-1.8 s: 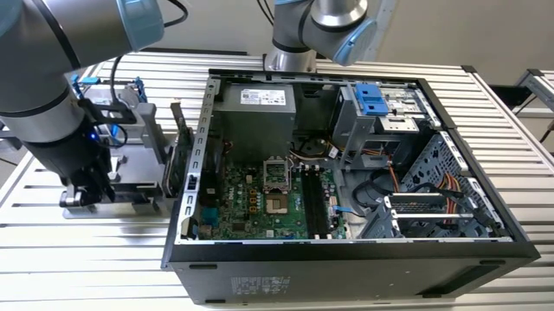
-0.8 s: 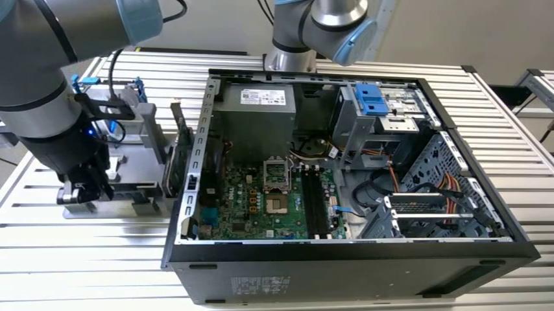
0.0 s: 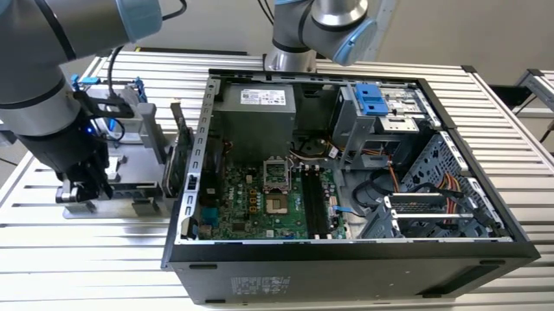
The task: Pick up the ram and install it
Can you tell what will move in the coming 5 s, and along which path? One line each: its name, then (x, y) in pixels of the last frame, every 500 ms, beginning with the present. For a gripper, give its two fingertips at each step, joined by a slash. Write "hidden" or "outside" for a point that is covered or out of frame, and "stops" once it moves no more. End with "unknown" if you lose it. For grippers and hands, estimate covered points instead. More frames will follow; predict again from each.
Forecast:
RAM stick: (104, 194) (103, 194) (103, 193) (102, 192) (101, 191) (100, 190) (99, 189) (98, 187) stops
gripper: (105, 196)/(105, 196) (105, 195)/(105, 195) (104, 195)/(104, 195) (104, 194)/(104, 194) (103, 193)/(103, 193) (102, 192)/(102, 192) (101, 191)/(101, 191) (101, 189)/(101, 189) stops

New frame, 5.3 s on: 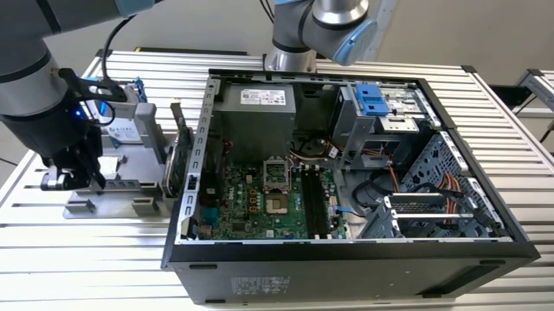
RAM stick: (94, 184) (93, 183) (93, 182) (92, 181) (91, 180) (90, 178) (89, 177) (88, 176) (87, 174) stops
gripper: (98, 186)/(98, 186) (97, 185)/(97, 185) (96, 184)/(96, 184) (95, 182)/(95, 182) (94, 181)/(94, 181) (93, 179)/(93, 179) (92, 178)/(92, 178) (91, 176)/(91, 176) (90, 175)/(90, 175) stops

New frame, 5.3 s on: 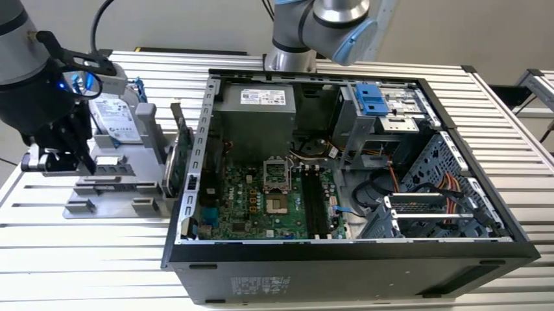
RAM stick: (85, 170) (84, 168) (83, 166) (82, 164) (81, 163) (80, 161) (78, 159) (76, 157) (75, 155) (73, 153) (71, 150)
gripper: (88, 171)/(88, 171) (86, 169)/(86, 169) (85, 167)/(85, 167) (84, 165)/(84, 165) (82, 163)/(82, 163) (81, 161)/(81, 161) (79, 159)/(79, 159) (78, 157)/(78, 157) (77, 156)/(77, 156) (76, 153)/(76, 153) (74, 151)/(74, 151)

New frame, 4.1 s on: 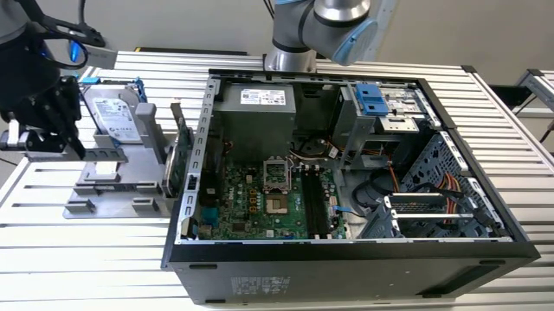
RAM stick: (74, 155) (73, 152) (71, 150) (69, 147) (68, 145) (66, 142) (64, 139) (62, 137) (61, 134) (59, 131) (58, 130)
gripper: (77, 155)/(77, 155) (75, 153)/(75, 153) (73, 150)/(73, 150) (72, 148)/(72, 148) (70, 145)/(70, 145) (68, 143)/(68, 143) (67, 140)/(67, 140) (65, 137)/(65, 137) (63, 133)/(63, 133) stops

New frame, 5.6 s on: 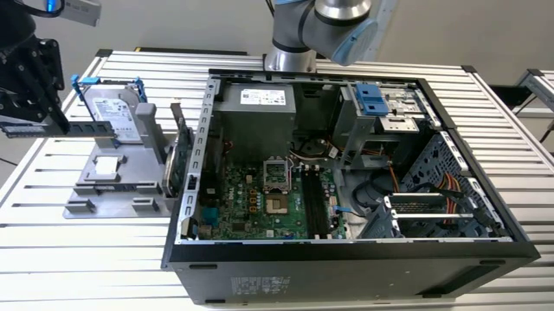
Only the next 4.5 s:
RAM stick: (58, 130) (60, 130) (63, 130) (67, 130) (71, 130) (75, 130) (79, 130) (84, 130) (88, 130) (92, 130)
gripper: (61, 130)/(61, 130) (63, 130)/(63, 130) (67, 130)/(67, 130) (71, 130)/(71, 130) (76, 130)/(76, 130) (80, 130)/(80, 130) (84, 130)/(84, 130) (89, 130)/(89, 130) (94, 130)/(94, 130) (97, 131)/(97, 131)

